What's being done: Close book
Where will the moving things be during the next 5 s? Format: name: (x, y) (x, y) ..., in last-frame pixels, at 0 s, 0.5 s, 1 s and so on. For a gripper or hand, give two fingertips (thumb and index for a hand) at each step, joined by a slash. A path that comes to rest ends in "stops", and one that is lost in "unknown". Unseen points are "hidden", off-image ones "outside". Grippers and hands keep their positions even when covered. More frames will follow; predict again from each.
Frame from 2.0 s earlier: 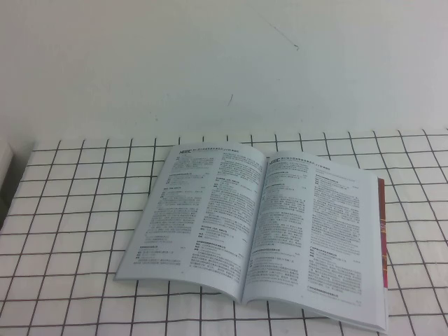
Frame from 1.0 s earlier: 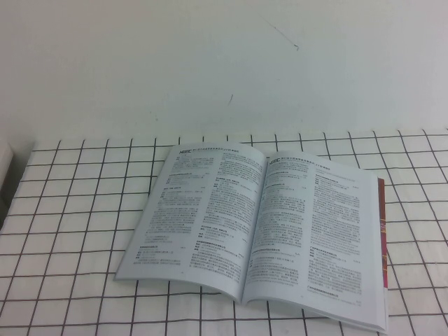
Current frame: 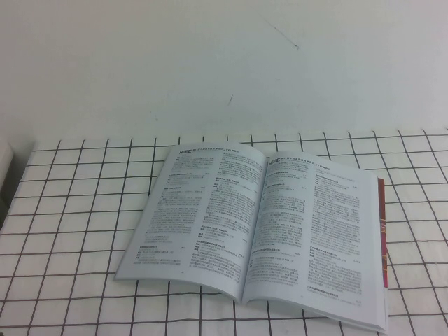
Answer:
paperback catalogue book: (256, 230) (256, 230) (256, 230) (256, 230) (256, 230) (256, 230) (257, 231) (258, 231) (259, 230) (283, 224) (309, 225)
left gripper: outside outside outside outside (83, 258)/(84, 270) (130, 230)/(131, 241) (166, 191)/(166, 200) (153, 183)/(153, 192) (162, 196)/(161, 204) (205, 177)/(204, 186) (263, 147)/(263, 156)
right gripper: outside outside outside outside (435, 167)/(433, 156) (339, 200)/(335, 191) (296, 225)/(291, 217) (292, 229)/(288, 221) (292, 230)/(288, 221) (293, 230)/(289, 222) (320, 233)/(315, 225)

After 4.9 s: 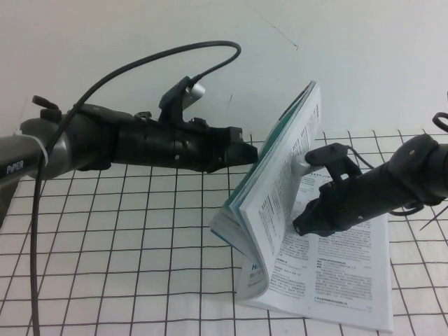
paperback catalogue book: (306, 223) (321, 234) (322, 242) stops
left gripper: (256, 150)/(256, 159) (288, 134)/(288, 144) (218, 142)/(216, 154) (97, 176)/(91, 190) (8, 230)/(10, 240) (19, 259)/(20, 268) (17, 287)/(18, 295) outside outside outside outside
right gripper: (298, 232)/(293, 223) (412, 239)/(402, 232) outside outside outside outside outside outside outside outside outside

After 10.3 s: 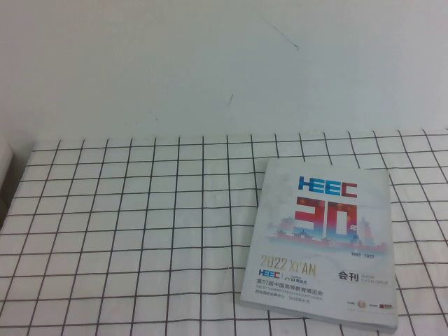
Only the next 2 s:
human hand: outside (374, 280)/(323, 281) (389, 281)/(326, 280) (387, 277)/(337, 283) (367, 266)/(346, 283)

